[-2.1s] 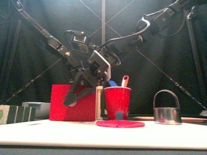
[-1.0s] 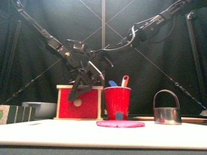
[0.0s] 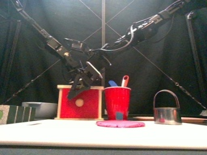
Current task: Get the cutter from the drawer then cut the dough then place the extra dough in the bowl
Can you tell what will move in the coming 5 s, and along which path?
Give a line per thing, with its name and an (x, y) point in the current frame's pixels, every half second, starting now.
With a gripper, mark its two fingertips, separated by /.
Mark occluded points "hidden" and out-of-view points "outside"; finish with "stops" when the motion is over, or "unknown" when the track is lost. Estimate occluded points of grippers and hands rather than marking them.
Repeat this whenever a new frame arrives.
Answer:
round metal cutter with handle: (167, 110) (167, 110) (167, 110) (167, 110) (167, 110) (167, 110) (167, 110) (167, 110) (167, 110) (167, 110) (164, 107)
robot's left gripper: (84, 101)/(85, 101) (85, 100)/(85, 101) (88, 99)/(89, 100) (90, 100)/(91, 101) (90, 100)/(91, 101) (91, 101)/(91, 101) (91, 101)/(91, 101) (95, 88)/(95, 88) (97, 67)/(99, 67) (94, 49)/(95, 47) (90, 47)/(91, 44)
robot's right gripper: (71, 93)/(71, 92) (73, 91)/(73, 91) (78, 97)/(78, 97) (77, 97)/(77, 97) (78, 99)/(78, 99) (73, 101)/(73, 101) (77, 104)/(77, 104) (75, 69)/(75, 69) (118, 51)/(118, 51) (156, 70)/(149, 80) (166, 89)/(158, 94)

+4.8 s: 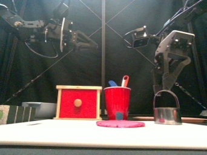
round metal cutter with handle: (167, 110) (159, 104) (137, 100) (119, 99) (120, 104) (105, 105) (96, 106) (98, 106) (98, 106) (98, 105) (111, 100)
robot's left gripper: (92, 45)/(93, 43) (86, 53)/(87, 51) (78, 61)/(79, 59) (74, 67)/(74, 65) (74, 67)/(74, 65) (76, 63)/(76, 60) (79, 61)/(79, 56) (77, 63)/(78, 59) (76, 65)/(76, 61) stops
robot's right gripper: (164, 83)/(156, 90) (161, 89)/(160, 90) (130, 76)/(130, 77) (119, 76)/(119, 77) (119, 85)/(119, 85) (113, 63)/(111, 72) (118, 54)/(115, 66) (97, 62)/(97, 74) (97, 77)/(98, 84) (104, 79)/(103, 82) (114, 71)/(113, 74)

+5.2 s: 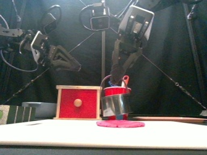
round metal cutter with handle: (116, 98) (118, 105) stops
robot's left gripper: (75, 66)/(75, 62) (75, 67)/(75, 63) (75, 66)/(75, 62) (90, 59)/(89, 53) (100, 55)/(100, 48) (98, 62)/(97, 57) (96, 79)/(96, 74) (98, 86)/(99, 82) (102, 88)/(102, 85) (101, 91)/(101, 90) (98, 98)/(96, 98)
robot's right gripper: (114, 74)/(113, 77) (120, 82)/(118, 84) (122, 76)/(117, 85) (135, 50)/(127, 64) (141, 45)/(131, 62) (134, 67)/(124, 81) (133, 73)/(125, 87) (134, 80)/(126, 93) (132, 82)/(126, 91) (134, 87)/(128, 95) (135, 96)/(131, 101)

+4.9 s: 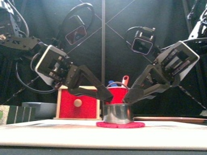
robot's left gripper: (98, 98)/(96, 97) (97, 104)/(94, 104) (98, 108)/(96, 108) (97, 113)/(95, 114) (96, 115)/(94, 116) (95, 117)/(93, 118) (95, 118)/(93, 118) (95, 118)/(93, 119) (103, 111)/(101, 112) (106, 104)/(103, 103) (103, 96)/(99, 94)
robot's right gripper: (135, 95)/(131, 100) (140, 104)/(135, 108) (144, 113)/(139, 116) (145, 118)/(141, 120) (146, 120)/(141, 122) (147, 122)/(142, 124) (147, 122)/(142, 124) (146, 122)/(141, 124) (143, 113)/(137, 117) (139, 104)/(132, 110) (135, 82)/(127, 92)

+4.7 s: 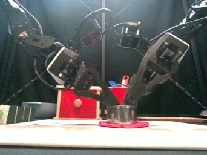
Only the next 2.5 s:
round metal cutter with handle: (122, 107) (119, 107) (116, 107) stops
flat pink dough: (124, 124) (121, 124) (117, 124) stops
robot's left gripper: (105, 101)/(101, 100) (105, 92)/(101, 90) (107, 77)/(104, 73) (94, 82)/(90, 80) (93, 105)/(91, 106) (91, 112)/(90, 113)
robot's right gripper: (136, 90)/(129, 99) (133, 81)/(126, 91) (133, 80)/(125, 90) (125, 68)/(119, 80) (120, 70)/(116, 82) (120, 81)/(115, 91)

